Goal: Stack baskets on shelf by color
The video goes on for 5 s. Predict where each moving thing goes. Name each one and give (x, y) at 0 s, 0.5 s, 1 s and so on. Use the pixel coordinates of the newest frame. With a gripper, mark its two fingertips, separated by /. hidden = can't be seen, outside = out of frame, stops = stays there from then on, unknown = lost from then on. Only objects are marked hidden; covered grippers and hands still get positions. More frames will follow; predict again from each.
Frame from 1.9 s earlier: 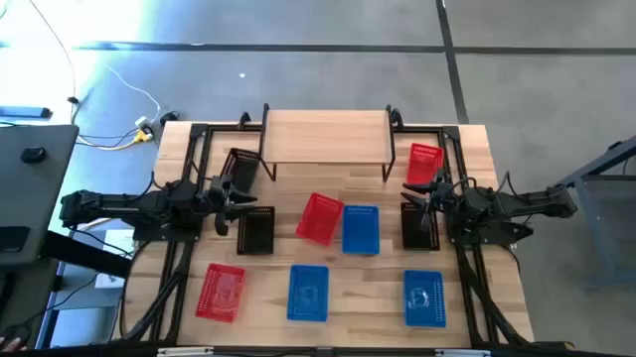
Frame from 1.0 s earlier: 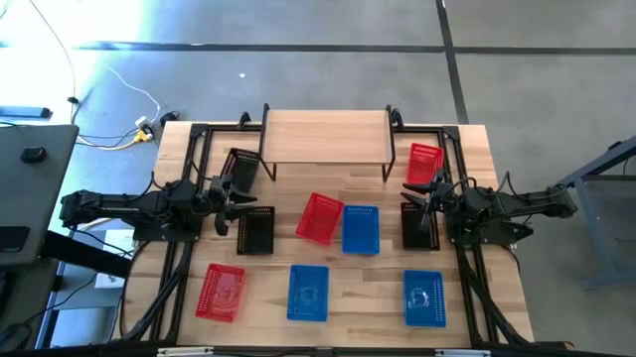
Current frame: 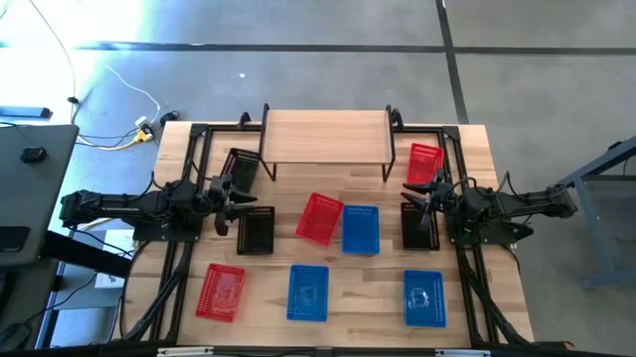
robot's right gripper: (400, 193)/(402, 187) (400, 193)/(402, 187) (401, 192)/(402, 187) (401, 193)/(402, 188) (416, 175)/(416, 171) (420, 167)/(421, 162) (391, 180)/(392, 175) (363, 212)/(363, 205) (356, 233)/(355, 226) (360, 242)/(360, 235) (363, 257)/(363, 251)

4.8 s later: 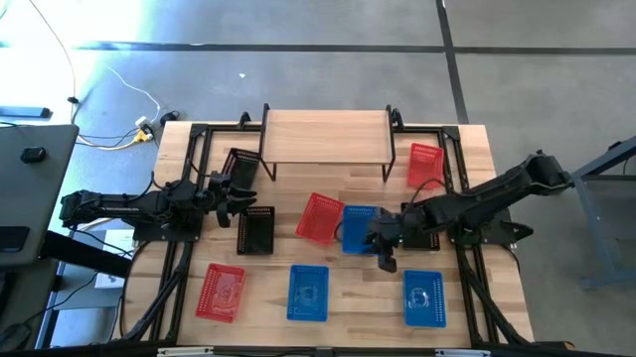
blue plastic basket: (361, 229) (362, 229) (362, 230) (360, 231) (355, 232) (351, 205) (353, 157) (367, 127) (368, 130) (368, 135) (369, 135)
robot's right gripper: (362, 252)/(362, 246) (363, 259)/(363, 253) (364, 256)/(364, 255) (368, 259)/(368, 259) (361, 257)/(361, 257) (348, 223)/(348, 223) (359, 182)/(359, 182) (371, 150)/(371, 150) (373, 155)/(373, 155) (373, 155)/(373, 155) (376, 153)/(376, 150)

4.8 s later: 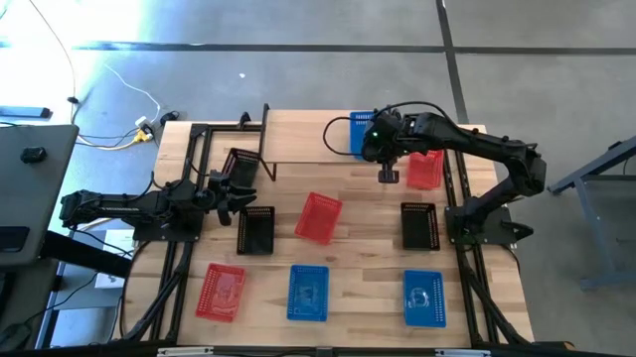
robot's left gripper: (256, 192)/(257, 198) (256, 192)/(257, 198) (256, 192)/(256, 196) (250, 202)/(247, 207) (241, 217)/(236, 222) (234, 257)/(228, 263) (215, 297)/(211, 304) (206, 310)/(203, 320) (208, 311)/(206, 321) stops

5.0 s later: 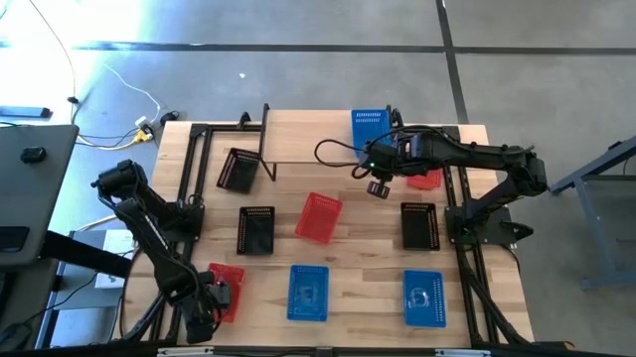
red plastic basket: (221, 293) (229, 295) (238, 298) (249, 287) (265, 218) (278, 158) (279, 131) (282, 134) stops
robot's left gripper: (210, 314)/(209, 323) (212, 332)/(212, 333) (218, 345)/(218, 346) (240, 304)/(240, 305) (257, 232)/(257, 232) (270, 176)/(270, 176) (271, 148)/(271, 148) (274, 153)/(274, 154) (275, 154)/(275, 156) (276, 149)/(276, 157) (285, 146)/(285, 153)
robot's right gripper: (374, 166)/(376, 162) (374, 166)/(376, 162) (373, 166)/(374, 161) (371, 166)/(373, 161) (371, 165)/(373, 161) (369, 165)/(371, 161) (369, 165)/(372, 162) (369, 165)/(372, 162) (369, 165)/(372, 162) (366, 178)/(369, 174) (378, 203)/(379, 198)

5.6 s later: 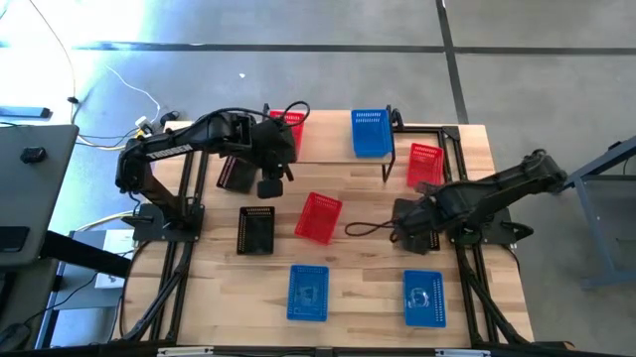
black plastic basket: (419, 226) (419, 226) (419, 226) (419, 226) (419, 226) (417, 227) (403, 233) (382, 221) (355, 199) (333, 175) (327, 148)
robot's left gripper: (286, 163)/(286, 171) (287, 172)/(287, 179) (277, 182)/(278, 190) (261, 181)/(262, 189) (248, 176)/(250, 184) (247, 175)/(249, 183) (245, 174)/(247, 183) (244, 175)/(246, 183) (238, 186)/(240, 193) stops
robot's right gripper: (409, 222)/(409, 219) (419, 239)/(419, 236) (417, 250)/(418, 247) (416, 249)/(416, 245) (417, 255)/(417, 247) (419, 255)/(419, 251) (405, 255)/(405, 255) (386, 248)/(386, 248) (362, 225)/(362, 225) (339, 198)/(339, 198) (329, 172)/(329, 172)

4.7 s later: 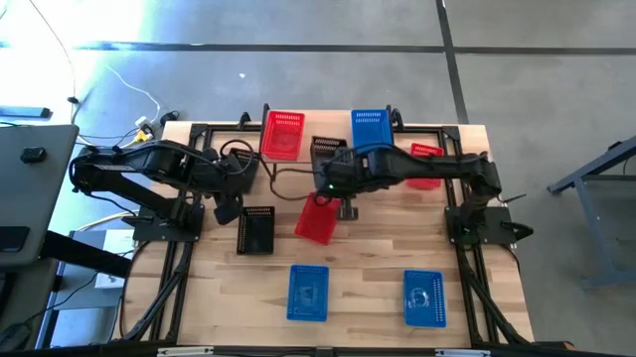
black plastic basket: (329, 163) (326, 139) (331, 129) stops
robot's right gripper: (334, 187)/(334, 187) (327, 163)/(327, 163) (331, 153)/(331, 153) (331, 155)/(331, 155) (331, 156)/(331, 156) (331, 157)/(331, 153) (326, 157)/(326, 153) (323, 158)/(324, 155) (326, 154)/(328, 151) (330, 163)/(331, 160) (339, 196)/(340, 193)

